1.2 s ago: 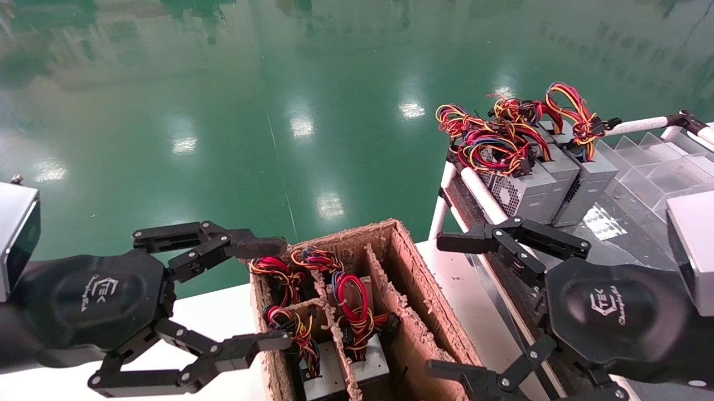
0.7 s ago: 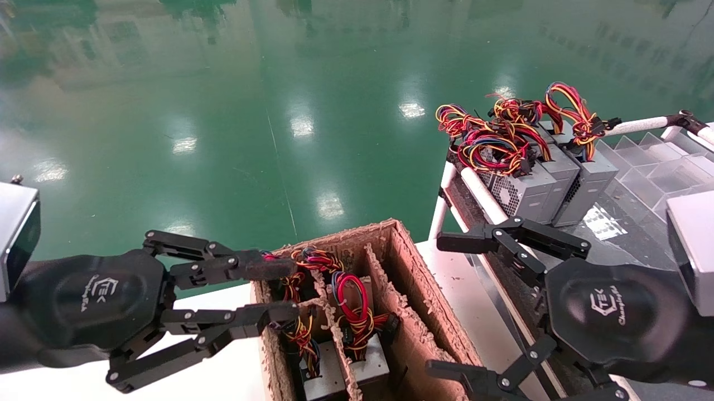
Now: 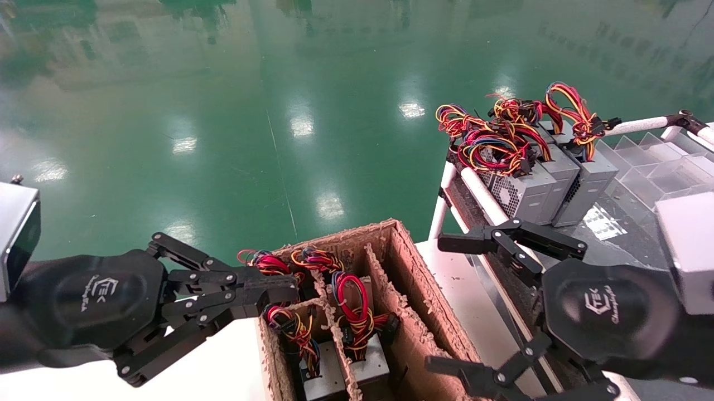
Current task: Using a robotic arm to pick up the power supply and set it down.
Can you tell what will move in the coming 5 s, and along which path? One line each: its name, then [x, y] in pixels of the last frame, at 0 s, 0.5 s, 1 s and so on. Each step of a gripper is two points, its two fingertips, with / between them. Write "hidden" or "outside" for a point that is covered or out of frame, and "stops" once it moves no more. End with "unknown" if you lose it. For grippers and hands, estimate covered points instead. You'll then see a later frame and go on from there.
gray power supply with colored cables: [359, 336] [359, 336] [359, 336] [359, 336] [359, 336] [358, 336] [359, 336] [367, 314] [377, 286] [416, 232] [490, 179]
robot's left gripper: [297, 293]/[297, 285] [296, 297]/[296, 281] [292, 319]/[292, 263] [279, 348]/[281, 243] [271, 360]/[275, 236] stops
robot's right gripper: [428, 351]/[437, 260] [397, 314]/[415, 252] [348, 318]/[368, 267] [340, 327]/[360, 279] [336, 319]/[355, 281] [336, 308]/[346, 288] [340, 295]/[344, 289] [347, 273]/[349, 270] [367, 219]/[369, 216] [434, 123]/[436, 121] [524, 77]/[527, 75]

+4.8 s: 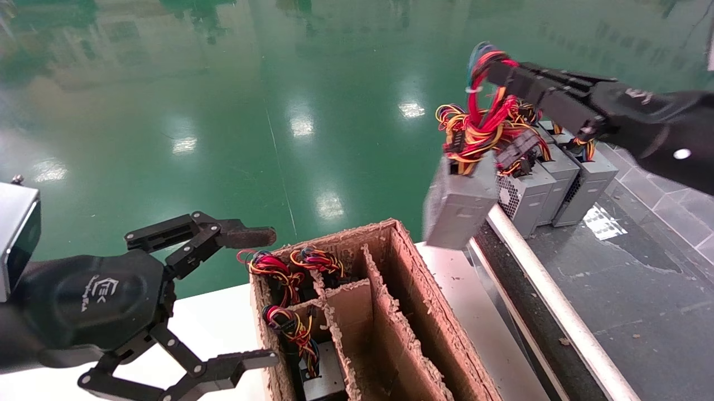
gray power supply with colored cables: [466, 176] [524, 183] [575, 193] [607, 202] [571, 211] [553, 211] [550, 208] [549, 208] [554, 208] stops
robot's right gripper: [490, 86]/[492, 84] [578, 70]/[580, 68] [646, 79]/[649, 78] [662, 116]/[665, 115] [596, 141]/[599, 140] [558, 135]/[561, 134] [547, 127]/[550, 125] [553, 132]/[556, 131] [566, 118]/[573, 115] [579, 93]/[595, 84] [555, 121]/[579, 96]

